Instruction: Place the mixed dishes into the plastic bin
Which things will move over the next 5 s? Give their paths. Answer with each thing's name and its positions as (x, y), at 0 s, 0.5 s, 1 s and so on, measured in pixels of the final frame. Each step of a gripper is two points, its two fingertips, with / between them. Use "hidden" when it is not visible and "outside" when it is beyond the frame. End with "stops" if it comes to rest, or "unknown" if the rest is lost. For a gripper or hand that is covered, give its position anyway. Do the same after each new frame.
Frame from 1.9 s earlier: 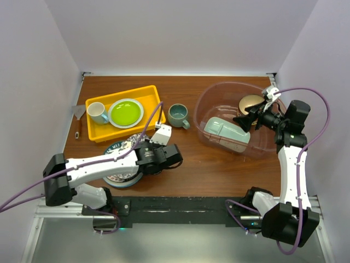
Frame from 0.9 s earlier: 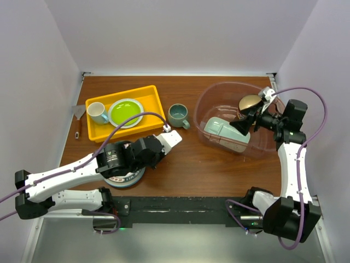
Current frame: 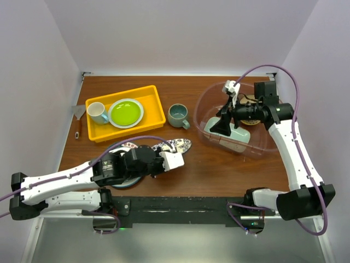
white plate with dark floral rim: (167, 147) (170, 147) (171, 146) (173, 145) (175, 138) (180, 128) (181, 126) (182, 125) (186, 124) (196, 115) (210, 106)
robot's left gripper: (170, 160)/(171, 162) (171, 160)/(171, 162) (172, 160)/(172, 162) (174, 160)/(174, 162) (175, 153)/(175, 155) (180, 146)/(180, 148) (182, 146)/(182, 147) (184, 146)/(184, 147) (187, 142)/(188, 151) (181, 134)/(188, 155) (165, 132)/(177, 154)
robot's right gripper: (210, 129)/(216, 115) (208, 122)/(217, 110) (202, 113)/(213, 107) (191, 117)/(202, 113) (191, 120)/(203, 118) (191, 118)/(201, 120) (191, 117)/(201, 119) (196, 118)/(202, 119) (204, 115)/(204, 115) (214, 108)/(215, 108) (230, 100)/(230, 100)

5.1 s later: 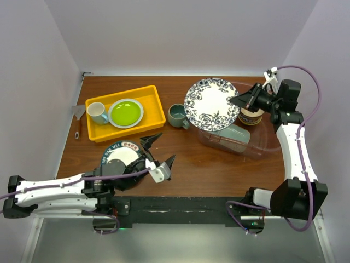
white plate with dark floral rim: (212, 104) (218, 102) (221, 102) (223, 102) (224, 102) (226, 103) (227, 107) (227, 112) (225, 120) (223, 123) (223, 124)
robot's left gripper: (163, 133)/(176, 154) (150, 128)/(166, 147) (138, 123)/(156, 137) (132, 123)/(152, 135) stops
robot's right gripper: (231, 100)/(232, 100) (238, 98)/(239, 98) (241, 98)/(241, 98) (243, 98)/(243, 98) (244, 98)/(244, 98) (244, 99)/(245, 99) (244, 101)/(245, 101) (246, 107)/(246, 108) (239, 115)/(239, 115) (237, 116)/(238, 116) (237, 120)/(241, 120)

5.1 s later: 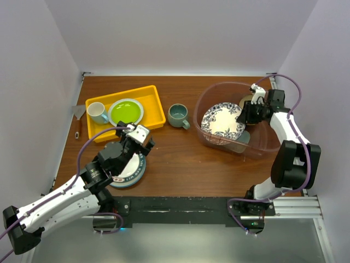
robot's left gripper: (132, 123)/(152, 135) (133, 123)/(152, 135) (133, 123)/(152, 135) (133, 123)/(152, 135) (133, 123)/(151, 135) (132, 123)/(151, 135) (133, 123)/(152, 136) (137, 128)/(156, 138) (143, 144)/(161, 146) (135, 160)/(154, 160) (132, 164)/(151, 164)
robot's right gripper: (237, 120)/(241, 120) (235, 123)/(242, 122) (234, 125)/(244, 124) (232, 126)/(243, 123) (232, 124)/(244, 120) (231, 122)/(243, 115) (228, 125)/(239, 116) (226, 127)/(237, 117) stops

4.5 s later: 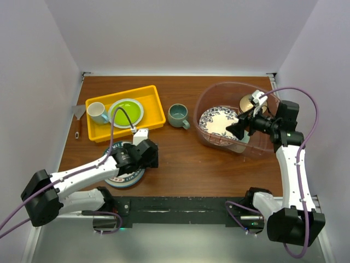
white plate with teal lettered rim: (123, 163) (123, 163) (123, 163) (123, 163) (123, 163) (127, 166) (126, 166) (125, 165) (129, 163) (134, 159) (138, 155)
robot's left gripper: (135, 160)/(154, 161) (132, 164)/(151, 164) (132, 164)/(151, 164) (132, 164)/(151, 164) (137, 164)/(152, 167) (148, 163)/(153, 164) (144, 161)/(154, 164) (140, 165)/(148, 168) (145, 164)/(150, 166) (152, 158)/(153, 158) (154, 151)/(154, 151)

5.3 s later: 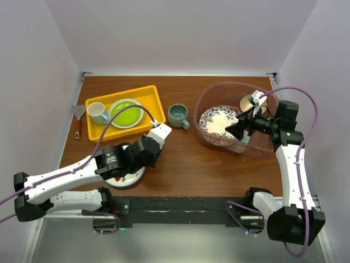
white plate with teal lettered rim: hidden hidden (163, 136) (166, 137) (168, 140) (170, 146) (173, 149) (176, 149) (179, 142) (182, 138) (201, 121)
robot's left gripper: (158, 151)/(158, 151) (166, 149)/(166, 150) (169, 147)/(170, 147) (171, 149)/(171, 149) (174, 152)/(174, 153) (177, 159)/(177, 159) (180, 164)/(180, 164) (182, 164)/(182, 165) (186, 158)/(186, 158) (189, 150)/(194, 165) (175, 133)/(190, 154)
robot's right gripper: (226, 128)/(236, 117) (225, 128)/(236, 117) (224, 130)/(233, 119) (220, 131)/(227, 118) (214, 133)/(220, 120) (212, 134)/(218, 121) (209, 133)/(215, 121) (194, 141)/(200, 131) (194, 135)/(197, 132) (200, 128)/(200, 128) (221, 110)/(222, 110)

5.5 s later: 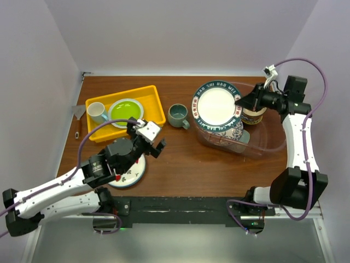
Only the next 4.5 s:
white plate with teal lettered rim: (217, 106) (226, 103) (228, 108) (226, 113) (225, 116) (222, 119) (221, 122) (221, 124) stops
robot's left gripper: (146, 122)/(165, 137) (130, 129)/(150, 140) stops
robot's right gripper: (236, 102)/(236, 102) (243, 103)/(244, 103) (246, 109)/(247, 109) (244, 115)/(244, 115) (242, 116)/(242, 116) (238, 118)/(239, 118) (236, 121)/(236, 121) (233, 123)/(239, 123) (233, 123)/(243, 123) (233, 123)/(245, 122)

